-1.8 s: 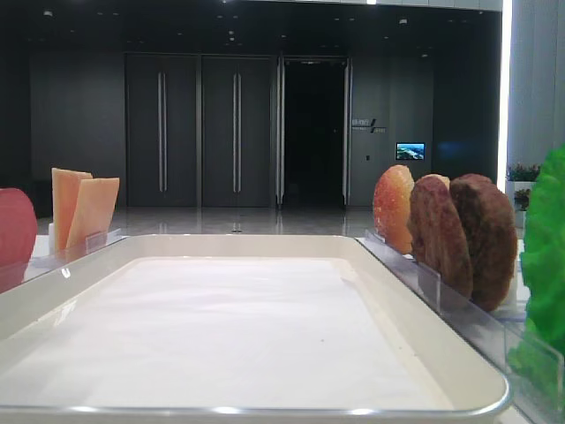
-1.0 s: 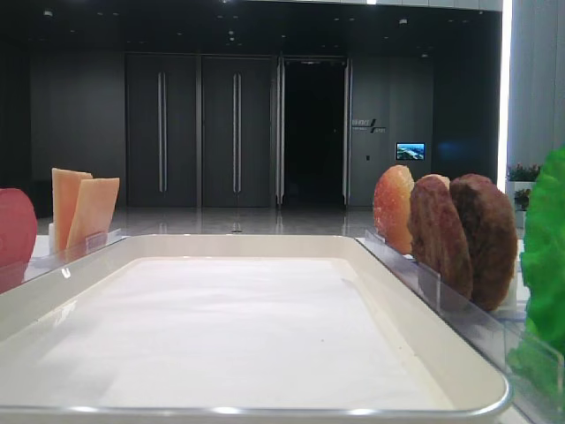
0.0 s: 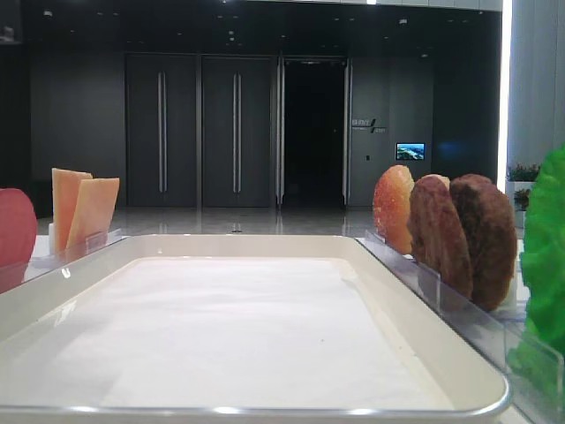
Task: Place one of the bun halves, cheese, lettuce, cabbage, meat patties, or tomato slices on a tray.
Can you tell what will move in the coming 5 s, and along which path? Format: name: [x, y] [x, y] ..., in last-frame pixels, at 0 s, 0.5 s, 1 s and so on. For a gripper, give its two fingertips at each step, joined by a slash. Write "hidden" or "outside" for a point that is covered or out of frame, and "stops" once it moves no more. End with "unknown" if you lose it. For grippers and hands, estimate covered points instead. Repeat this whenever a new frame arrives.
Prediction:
toasted bun half: hidden hidden hidden hidden [143, 152] [212, 222] [237, 277] [221, 297] [195, 332] [185, 352] [185, 352]
black robot gripper: outside outside outside outside [138, 81]/[74, 94] [202, 152]/[152, 169] [224, 212]/[179, 227] [216, 233]/[151, 268] [182, 240]/[89, 287] [109, 186]/[26, 216] outside

